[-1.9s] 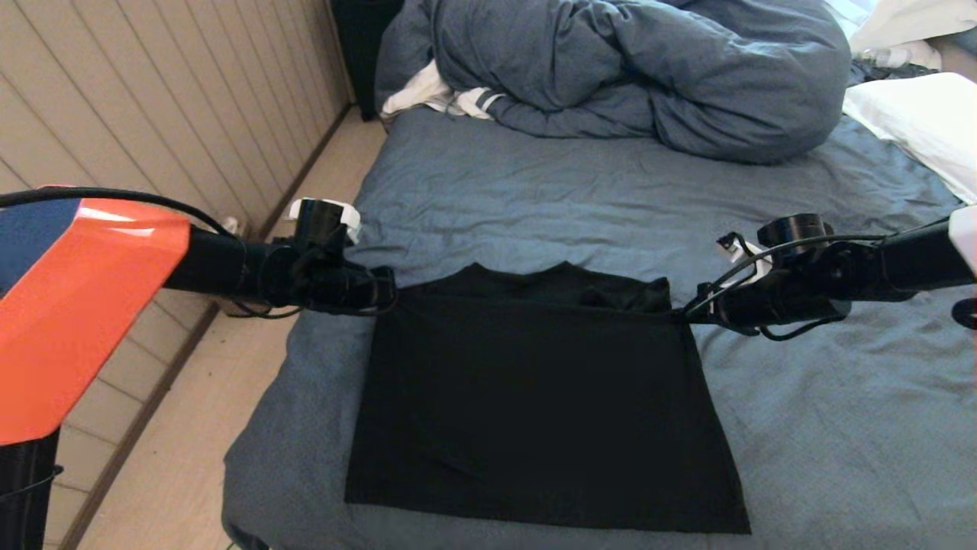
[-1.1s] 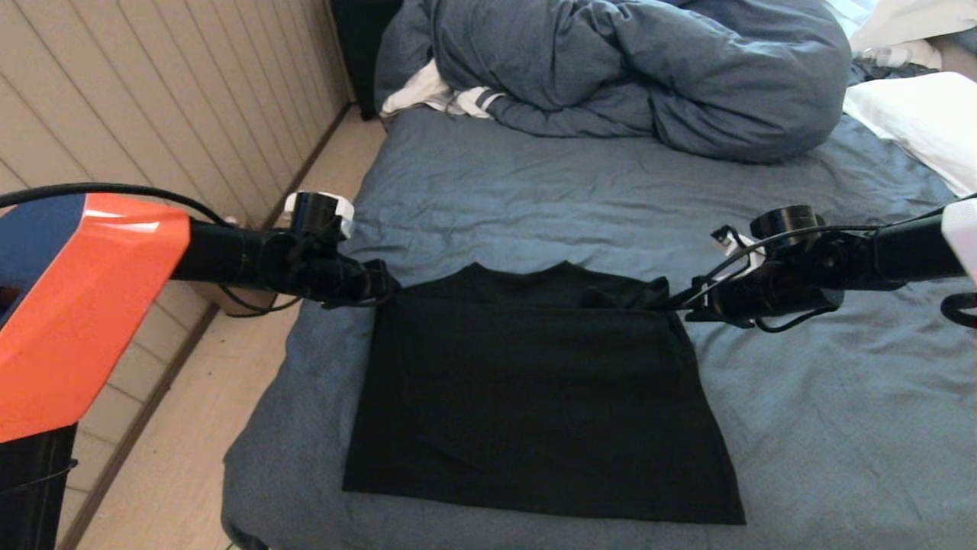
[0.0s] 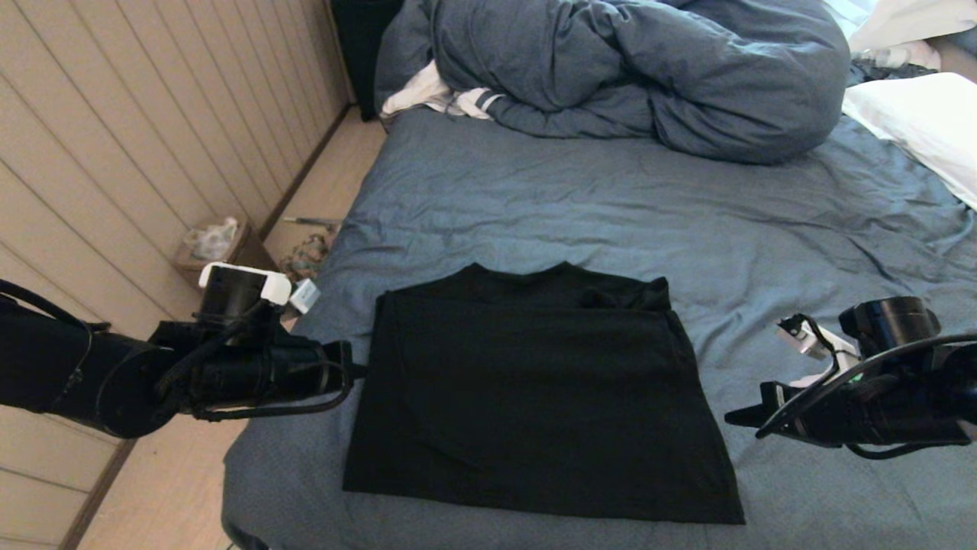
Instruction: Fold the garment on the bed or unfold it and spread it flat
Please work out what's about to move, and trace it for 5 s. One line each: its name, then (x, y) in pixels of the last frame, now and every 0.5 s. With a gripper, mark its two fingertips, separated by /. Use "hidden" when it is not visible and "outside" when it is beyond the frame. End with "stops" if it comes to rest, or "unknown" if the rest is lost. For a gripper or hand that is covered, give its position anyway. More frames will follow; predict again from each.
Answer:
robot's left gripper: (364, 372)/(365, 372) (375, 397)/(376, 397) (366, 413)/(389, 411) (339, 423)/(386, 423) (348, 443)/(404, 447) (353, 444)/(412, 449) (371, 443)/(393, 444) (385, 441)/(386, 441) (386, 438)/(387, 438) stops
robot's right gripper: (724, 421)/(725, 422) (731, 443)/(733, 443) (736, 441)/(738, 442) (735, 445)/(737, 445) (735, 444)/(737, 445) (735, 443)/(737, 444) (736, 443)/(737, 444) (736, 442)/(738, 443) (739, 468)/(744, 468) (715, 498)/(749, 494) (700, 500)/(743, 496)

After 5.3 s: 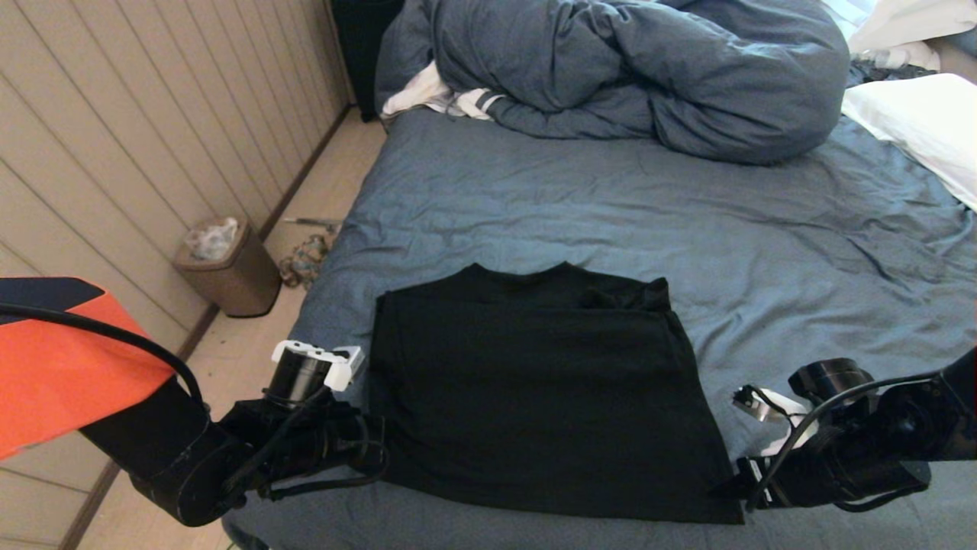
black T-shirt: (537, 397) (539, 402) (542, 421) (541, 435) (537, 441) (534, 443) (531, 444) (531, 443) stops
robot's left gripper: (389, 429)/(390, 429) (394, 431)/(395, 431) (378, 481)/(379, 482) (351, 527)/(352, 527) outside outside outside outside outside outside outside
robot's right gripper: (709, 499)/(729, 497) (723, 508)/(725, 508) outside outside outside outside outside outside outside outside outside

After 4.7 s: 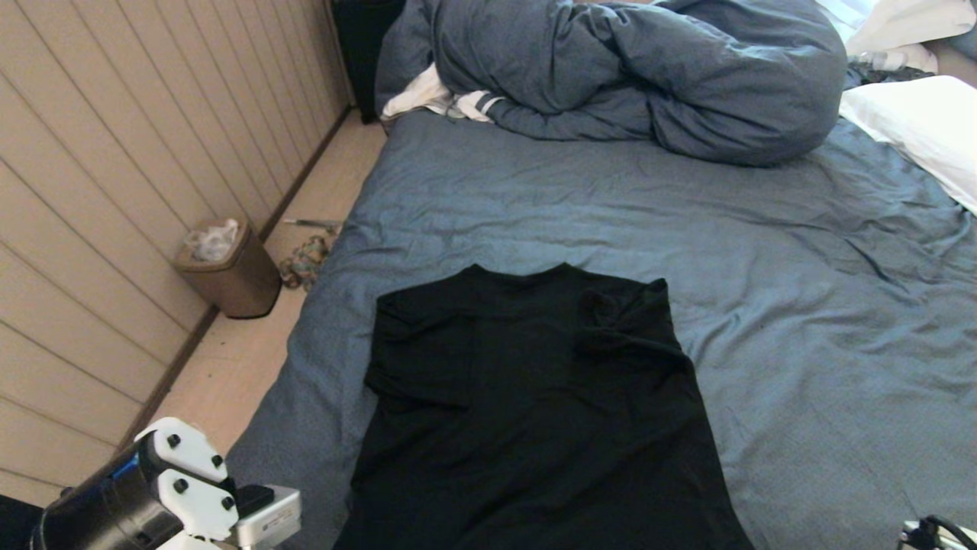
black T-shirt: (534, 437) (534, 436) (537, 430) (541, 420) (540, 407) (538, 393) (538, 386) (539, 388) (538, 406) (538, 428) (541, 437)
robot's left gripper: outside outside outside (364, 389)/(366, 389) (378, 349)/(379, 348) (406, 324)/(407, 324) (400, 307)/(401, 307) (390, 389)/(391, 389) (343, 506)/(344, 506) outside outside
robot's right gripper: outside outside outside (785, 445)/(787, 445) (739, 388)/(741, 389) (710, 357)/(712, 357) (698, 337)/(700, 337) (722, 411)/(724, 411) (812, 521)/(814, 521) outside outside

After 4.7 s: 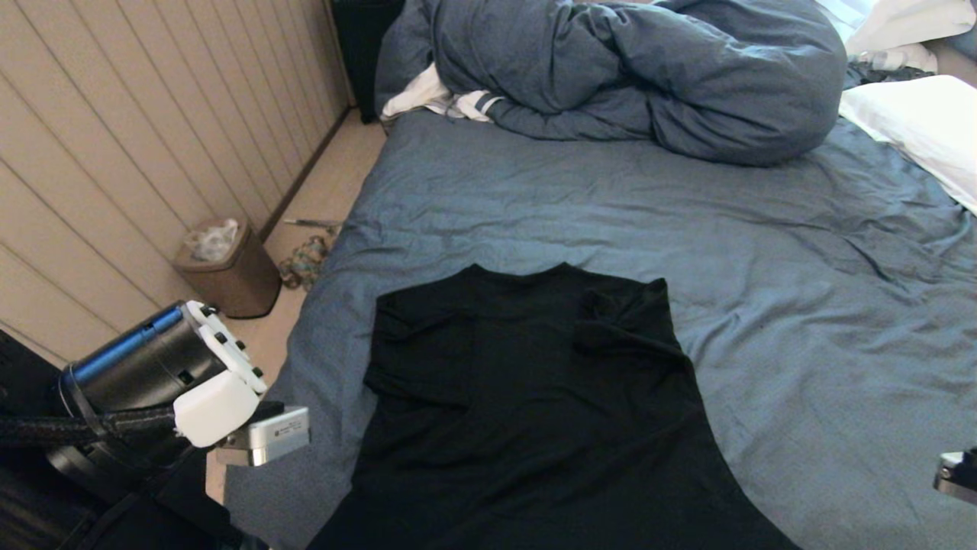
black T-shirt: (537, 435) (542, 438) (547, 441) (551, 443) (544, 441) (551, 445) (549, 414) (545, 405) (542, 397) stops
robot's left gripper: outside outside outside outside outside (335, 473)/(337, 473) (367, 372)/(368, 371) (396, 324)/(397, 324) (392, 296)/(393, 296) (396, 310)/(397, 310) (379, 313)/(405, 307)
robot's right gripper: outside outside outside outside outside (831, 499)/(833, 499) (751, 395)/(753, 395) (715, 347)/(717, 347) (693, 329)/(695, 329) (676, 314)/(678, 314) (662, 313)/(687, 315)

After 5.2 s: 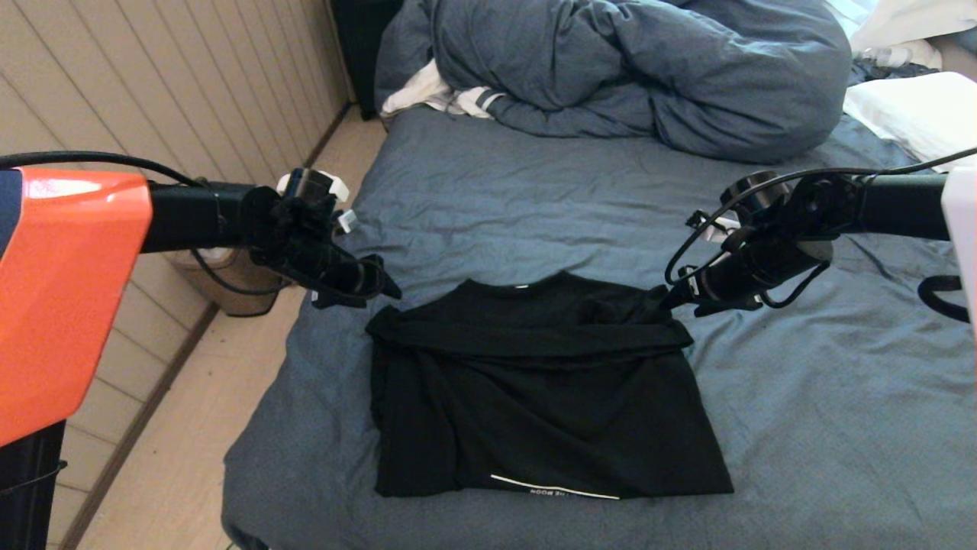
robot's left gripper: (362, 303)/(397, 294) (323, 290)/(354, 281) (416, 334)/(417, 334) (459, 370)/(460, 370) (457, 365)/(458, 365) (438, 315)/(439, 315) (434, 282)/(435, 282) (390, 258)/(391, 257) (344, 280)/(345, 279) (334, 285)/(335, 284) (334, 292)/(335, 291)
robot's right gripper: (658, 310)/(692, 313) (662, 297)/(694, 300) (624, 327)/(626, 327) (589, 346)/(591, 345) (584, 350)/(586, 350) (587, 349)/(589, 349) (587, 348)/(589, 348) (577, 348)/(579, 348) (591, 346)/(593, 346) (589, 370)/(591, 369) (575, 356)/(576, 356)

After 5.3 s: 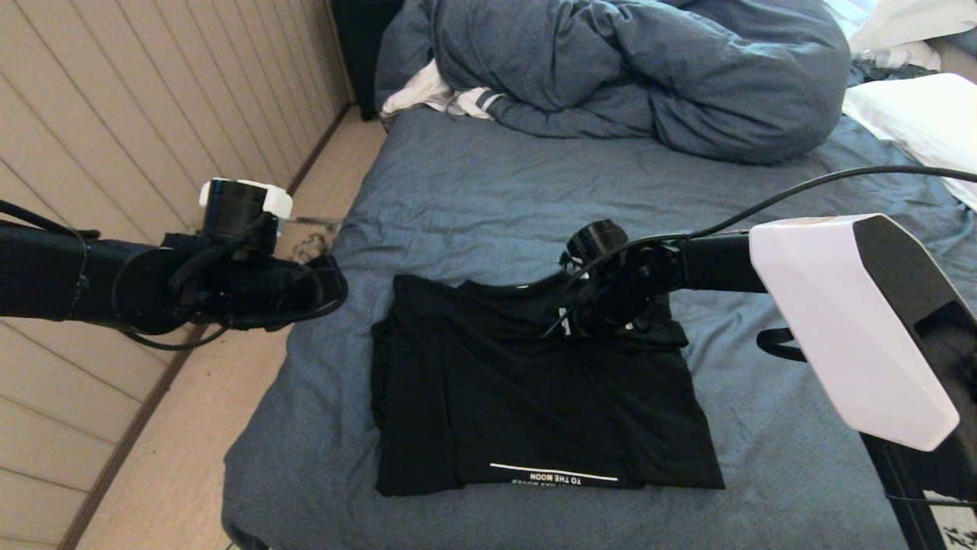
robot's left gripper: (337, 294)/(337, 293) (345, 302)/(346, 301) (347, 306)/(348, 306) (349, 307)/(350, 307) (354, 311)/(355, 311) (362, 315)/(362, 315) (360, 313)/(361, 313) (373, 338)/(374, 337) (378, 357)/(379, 356) (377, 372)/(396, 367) (365, 372)/(410, 361)
robot's right gripper: (569, 334)/(571, 334) (563, 313)/(565, 313) (575, 324)/(577, 324) (572, 311)/(574, 311) (566, 304)/(568, 303) (575, 259)/(577, 259) (607, 245)/(609, 245) (687, 331)/(695, 333) (678, 358)/(718, 367) (672, 355)/(724, 365) (669, 359)/(726, 370)

